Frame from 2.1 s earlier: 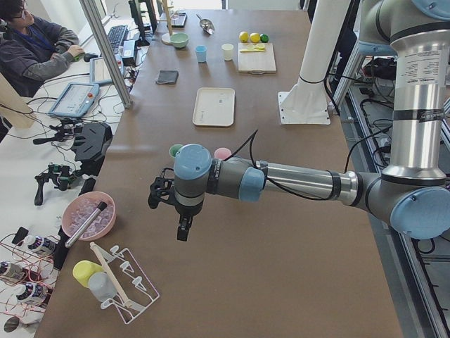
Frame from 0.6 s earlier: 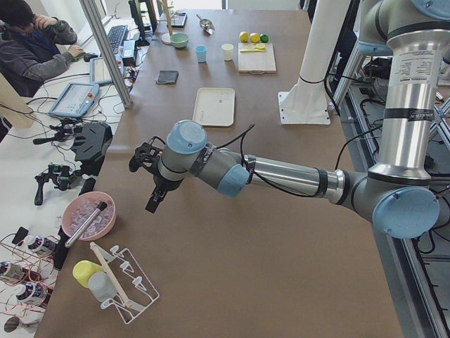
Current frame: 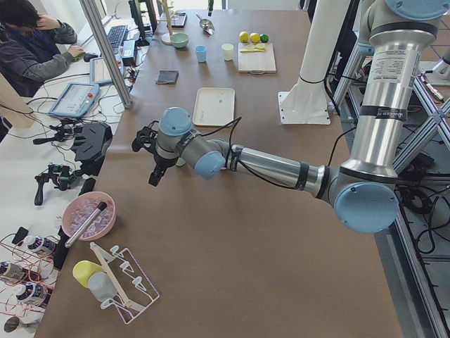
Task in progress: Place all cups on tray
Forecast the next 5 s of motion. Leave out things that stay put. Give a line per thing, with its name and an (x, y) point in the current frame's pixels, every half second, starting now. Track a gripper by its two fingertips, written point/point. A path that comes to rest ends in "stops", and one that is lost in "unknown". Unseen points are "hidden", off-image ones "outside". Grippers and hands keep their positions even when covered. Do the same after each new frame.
green cup: (179, 155) (179, 155) (179, 155) (180, 151) (180, 147) (187, 135) (195, 120) (200, 112) stops
robot's left gripper: (156, 182)/(167, 164) (164, 164)/(171, 147) (169, 163)/(175, 148) (176, 163)/(180, 154) (178, 156)/(178, 155) (179, 134)/(179, 133) (194, 116)/(194, 116) (199, 116)/(200, 116) (199, 115)/(200, 111) (188, 115)/(192, 102) (185, 120)/(190, 107)
robot's right gripper: (210, 17)/(210, 11) (208, 30)/(207, 24) (208, 31)/(207, 25) (208, 31)/(207, 25) (208, 32)/(208, 25) (208, 32)/(208, 25) (209, 32)/(209, 26) (208, 34)/(208, 27) (207, 35)/(207, 29) (203, 38)/(203, 32) (202, 47)/(202, 40)

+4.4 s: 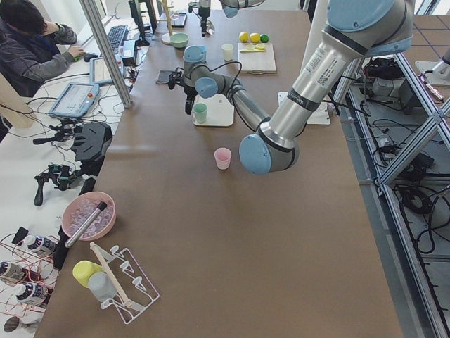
pink cup: (223, 158) (223, 158) (223, 158) (223, 158) (223, 158) (223, 158) (223, 158) (223, 158) (223, 158) (223, 157) (222, 148)
blue cup: (201, 54) (201, 54) (201, 55) (201, 60) (202, 65) hidden hidden hidden (204, 89) stops
robot's left gripper: (189, 114)/(193, 101) (185, 120)/(190, 107) (184, 122)/(190, 108) (184, 123)/(190, 109) (182, 130)/(189, 117) (185, 141)/(193, 127) (188, 145)/(195, 131) (203, 159)/(209, 144) (221, 167)/(225, 152) (221, 175)/(225, 161) (222, 162)/(222, 162)
robot's right gripper: (204, 38)/(204, 31) (202, 45)/(202, 39) (202, 53)/(203, 49) (200, 54)/(200, 54) (201, 67)/(201, 67) (207, 82)/(207, 81) (204, 86)/(205, 83) (198, 77)/(202, 70) (198, 55)/(201, 48) (199, 46)/(201, 39) (206, 42)/(207, 35)

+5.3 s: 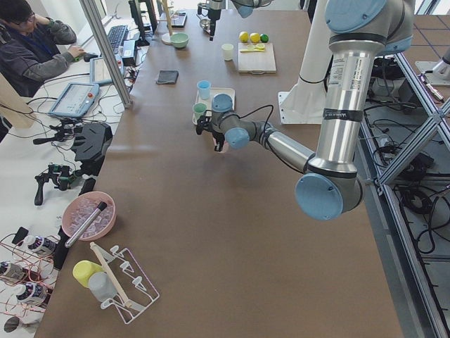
pink cup: (221, 143) (222, 132) (222, 121) (222, 112) stops
pale yellow cup: (228, 52) (228, 52) (228, 52) (228, 52) (228, 53) (228, 53) (226, 56) (220, 66) (218, 72) (216, 77) (217, 81)
robot's left gripper: (220, 151)/(220, 150) (223, 124)/(223, 124) (223, 115)/(223, 115) (219, 115)/(220, 109) (204, 110)/(206, 97) (194, 113)/(198, 99) (194, 116)/(197, 102) (191, 123)/(196, 109) (190, 125)/(195, 111) (190, 126)/(194, 112) (183, 140)/(188, 126)
robot's right gripper: (211, 41)/(211, 34) (220, 40)/(220, 34) (222, 39)/(222, 33) (223, 40)/(223, 33) (227, 44)/(227, 38) (229, 50)/(229, 44) (225, 52)/(225, 52) (220, 64)/(221, 64) (224, 79)/(224, 79) (217, 81)/(220, 77) (211, 58)/(213, 51)

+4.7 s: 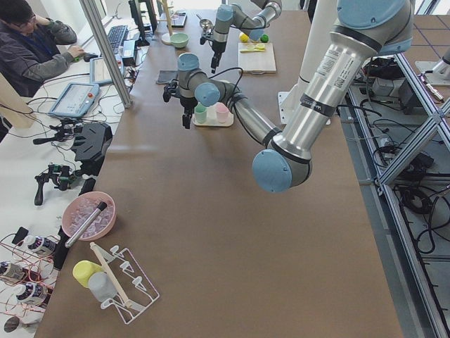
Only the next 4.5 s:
pale yellow cup: (215, 79) (219, 83) (222, 87) stops
robot's left gripper: (187, 129)/(192, 114) (178, 158)/(185, 143) (169, 208)/(179, 188) (178, 252)/(188, 228) (185, 269)/(192, 242) (193, 277)/(193, 248) (191, 266)/(191, 238) (194, 263)/(194, 235) (193, 258)/(195, 231) (193, 254)/(196, 228)
robot's right gripper: (213, 74)/(216, 68) (211, 46)/(212, 39) (217, 18)/(215, 11) (229, 10)/(227, 3) stops

